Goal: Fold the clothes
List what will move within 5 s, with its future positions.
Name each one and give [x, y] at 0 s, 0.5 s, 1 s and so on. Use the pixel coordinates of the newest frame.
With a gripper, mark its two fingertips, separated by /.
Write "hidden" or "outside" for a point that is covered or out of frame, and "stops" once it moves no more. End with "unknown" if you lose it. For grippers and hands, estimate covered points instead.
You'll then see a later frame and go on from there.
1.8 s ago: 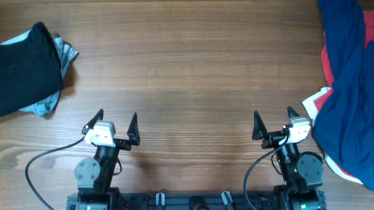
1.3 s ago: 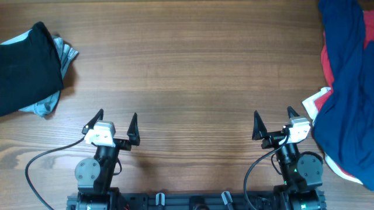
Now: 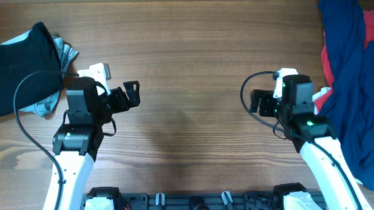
blue T-shirt: [351, 96] [351, 96] [351, 96] [351, 96] [351, 96] [351, 96] [349, 92] [345, 83] [328, 81] [306, 80] [285, 79]
robot's left gripper: [110, 89]/[138, 83] [111, 85]/[134, 80] [111, 85]/[134, 80] [111, 85]/[134, 80] [111, 85]/[134, 80] [111, 85]/[134, 80] [111, 85]/[134, 80] [111, 85]/[134, 80] [110, 85]/[134, 80] [109, 85]/[136, 80] [124, 86]/[149, 82]
robot's right gripper: [255, 95]/[285, 98] [321, 118]/[336, 134] [318, 116]/[327, 125] [322, 119]/[323, 120] [322, 117]/[325, 120] [322, 111]/[328, 117] [321, 118]/[321, 118] [314, 90]/[314, 90] [225, 93]/[225, 93] [192, 74]/[192, 74] [247, 66]/[276, 73]

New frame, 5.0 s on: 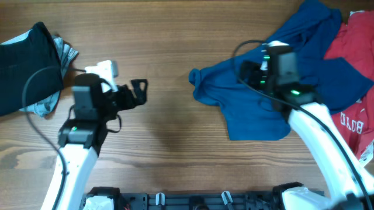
blue T-shirt: [285, 79] [285, 79] [284, 78] [276, 75] [221, 70] [165, 66] [165, 66] [157, 67] [148, 70] stops
robot's left gripper: [124, 86]/[149, 82] [192, 93]/[211, 97] [195, 81]/[207, 84] [174, 64]/[174, 64] [138, 93]/[157, 80] [159, 115]/[179, 100] [185, 118]/[193, 110] [138, 126]/[138, 126] [97, 129]/[97, 129] [97, 129]/[97, 129] [95, 123]/[95, 123]
robot's right gripper: [247, 66]/[276, 73] [271, 73]/[301, 83] [270, 74]/[300, 84] [270, 78]/[300, 88] [270, 79]/[300, 89] [270, 78]/[300, 88] [270, 78]/[300, 88] [268, 80]/[295, 88] [250, 55]/[263, 58] [234, 40]/[247, 40] [229, 40]/[229, 40]

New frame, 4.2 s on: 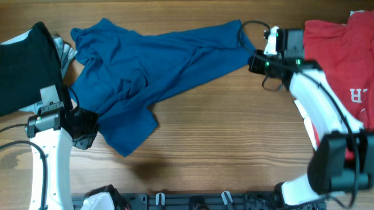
blue T-shirt: [146, 71] [147, 70] [147, 70] [147, 69] [147, 69] [151, 70] [157, 71] [171, 83] [190, 97] [187, 67] [184, 10]
robot's left gripper: [97, 129]/[97, 129] [96, 125]/[96, 125] [95, 122]/[95, 122] [95, 122]/[95, 121] [95, 122]/[95, 121] [95, 122]/[95, 121] [95, 122]/[95, 122] [91, 91]/[91, 91] [37, 44]/[37, 44] outside outside
robot's right gripper: [249, 59]/[253, 60] [229, 45]/[242, 45] [228, 9]/[234, 10] [231, 19]/[243, 22] [224, 25]/[234, 26] [230, 29]/[230, 29] [279, 61]/[279, 61] [290, 70]/[290, 70] [342, 46]/[342, 46] outside outside

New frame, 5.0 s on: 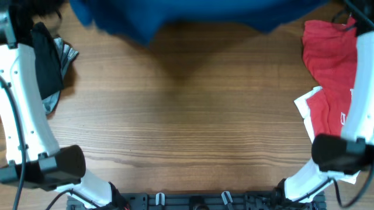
blue T-shirt: [184, 10] [186, 43] [187, 66] [185, 72] [183, 75] stops
robot's left gripper: outside [122, 98]/[122, 98] [97, 121]/[97, 121] [95, 126]/[95, 126] [97, 113]/[97, 113] [93, 99]/[93, 99] [106, 92]/[106, 92] [89, 95]/[109, 77] [126, 106]/[149, 94] [139, 114]/[160, 109] [148, 112]/[164, 111]
robot's right gripper: outside [294, 70]/[295, 70] [298, 102]/[298, 102] [303, 120]/[303, 120] [300, 85]/[300, 85] [291, 84]/[291, 85] [279, 71]/[279, 71] [272, 70]/[284, 74] [284, 77]/[298, 82] [273, 90]/[277, 91] [271, 91]/[275, 93]

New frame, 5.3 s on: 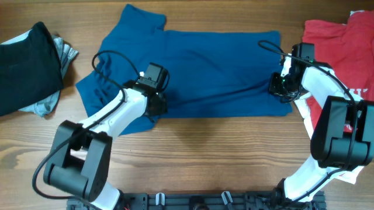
robot's left gripper: [155, 108]/[156, 108] [147, 69]/[147, 69] [133, 81]/[147, 80] [123, 109]/[133, 104] [130, 78]/[130, 78] [77, 102]/[98, 83] [84, 136]/[96, 118] [97, 119]/[97, 119] [51, 94]/[52, 94] [84, 85]/[86, 84] [113, 110]/[113, 110]
robot's right gripper: [271, 91]/[275, 93] [270, 91]/[275, 93] [270, 91]/[275, 92] [270, 91]/[275, 92] [270, 91]/[275, 92] [270, 91]/[275, 92] [270, 95]/[274, 97] [270, 96]/[274, 97] [272, 96]/[276, 98] [281, 98]/[285, 100] [281, 99]/[285, 101]

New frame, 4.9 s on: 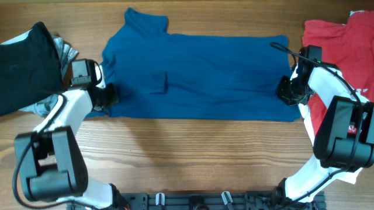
blue T-shirt: [186, 75] [184, 92] [184, 92] [184, 92] [184, 92] [184, 92] [184, 92] [184, 92] [184, 92] [185, 93] [187, 95]
robot's left gripper: [113, 101]/[113, 101] [105, 140]/[105, 140] [84, 86]/[105, 71] [99, 37]/[120, 26] [116, 43]/[133, 37] [121, 51]/[129, 48] [128, 51]/[128, 51] [128, 53]/[128, 52] [128, 52]/[128, 52] [125, 44]/[125, 44] [113, 64]/[113, 64]
robot's right gripper: [281, 98]/[285, 100] [282, 121]/[286, 122] [286, 63]/[304, 69] [282, 64]/[301, 70] [282, 64]/[301, 72] [282, 64]/[300, 73] [281, 64]/[300, 73] [275, 44]/[291, 53] [276, 52]/[284, 55] [286, 55]/[286, 56] [295, 85]/[295, 85]

